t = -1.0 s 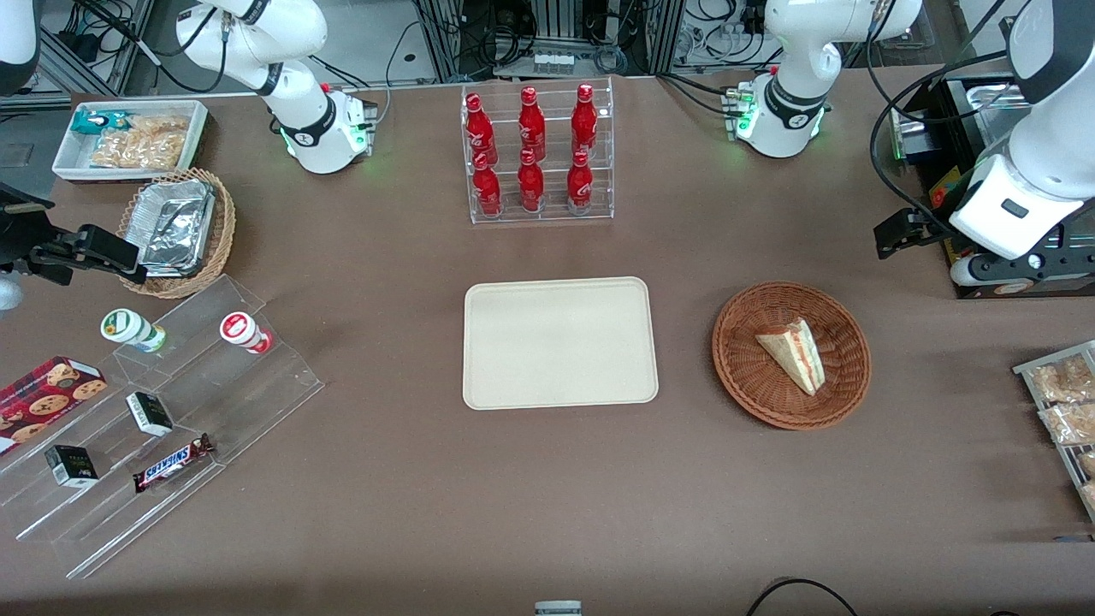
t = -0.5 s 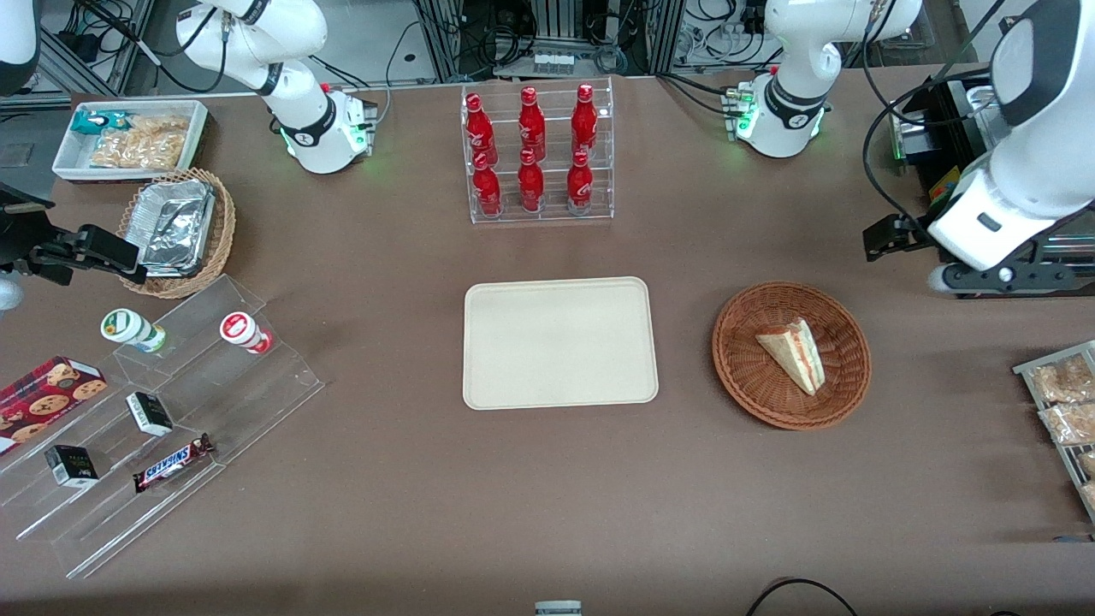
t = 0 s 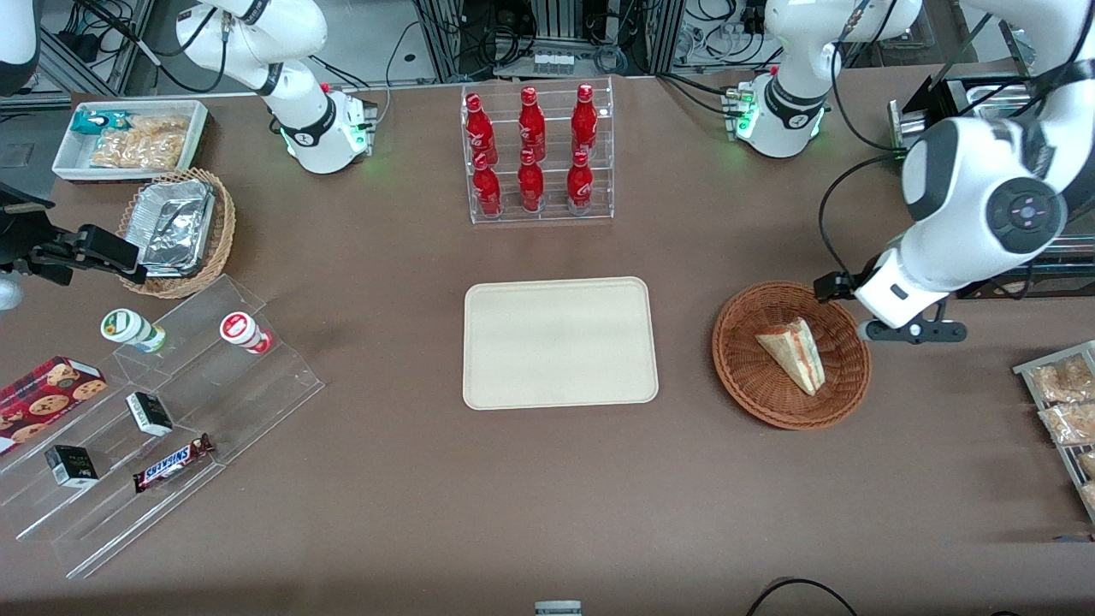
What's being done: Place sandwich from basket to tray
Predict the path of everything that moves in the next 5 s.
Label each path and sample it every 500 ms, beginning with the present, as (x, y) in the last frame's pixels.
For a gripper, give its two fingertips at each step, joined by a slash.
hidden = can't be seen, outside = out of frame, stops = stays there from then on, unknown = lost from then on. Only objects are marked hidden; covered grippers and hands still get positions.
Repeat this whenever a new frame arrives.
triangular sandwich: (792, 354) (792, 354) (792, 354) (792, 354) (791, 355) (758, 359) (687, 364) (624, 364) (599, 358) (574, 352) (563, 349)
gripper: (823, 298)/(879, 299) (801, 320)/(850, 311) (788, 347)/(820, 317) (781, 355)/(809, 324) (783, 350)/(795, 335) (772, 339)/(779, 336) (689, 335)/(696, 334) (598, 331)/(605, 329) (560, 329)/(567, 327) (540, 335)/(575, 328) (581, 337)/(629, 322)

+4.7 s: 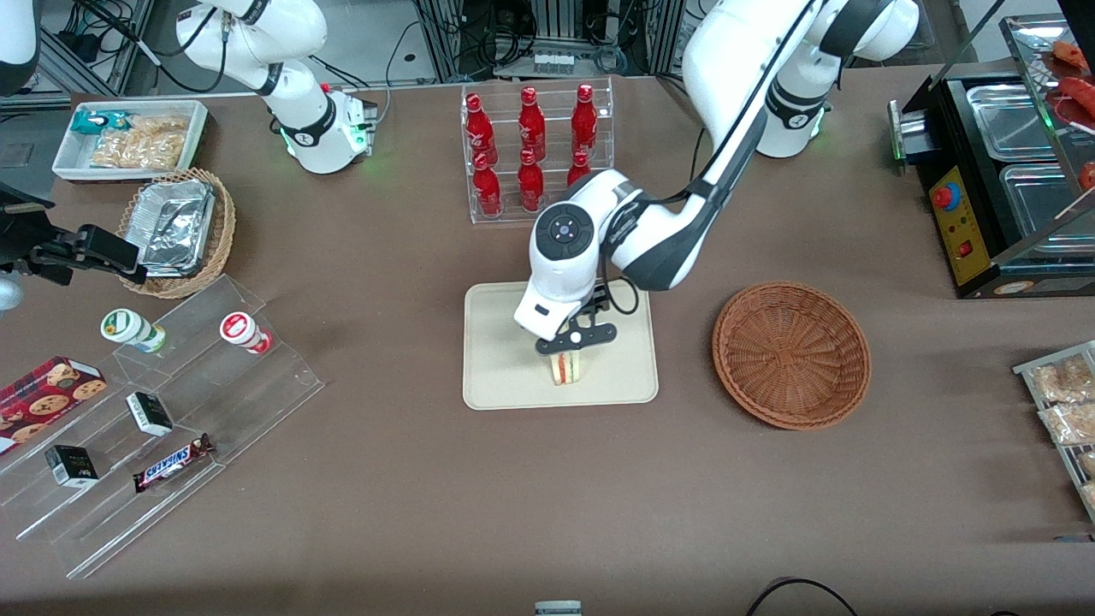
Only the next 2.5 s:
gripper: (540, 327)/(587, 317) (610, 343)/(660, 330) (689, 328)/(744, 321) (757, 280)/(818, 277) (824, 266)/(890, 260) (848, 260)/(916, 256)

